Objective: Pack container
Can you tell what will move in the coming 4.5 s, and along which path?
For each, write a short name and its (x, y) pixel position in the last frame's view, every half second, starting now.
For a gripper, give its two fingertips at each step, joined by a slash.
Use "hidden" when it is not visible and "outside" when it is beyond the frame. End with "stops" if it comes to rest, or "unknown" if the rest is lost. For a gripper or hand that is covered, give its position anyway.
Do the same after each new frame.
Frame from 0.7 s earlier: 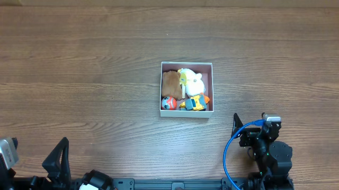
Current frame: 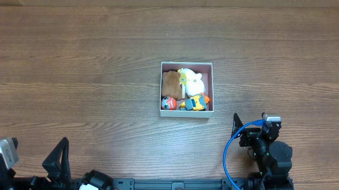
robot's left gripper: (19, 136)/(67, 137) (16, 117)/(61, 105) (54, 113)/(85, 100) (74, 115)/(98, 103) (77, 117)/(100, 105) stops

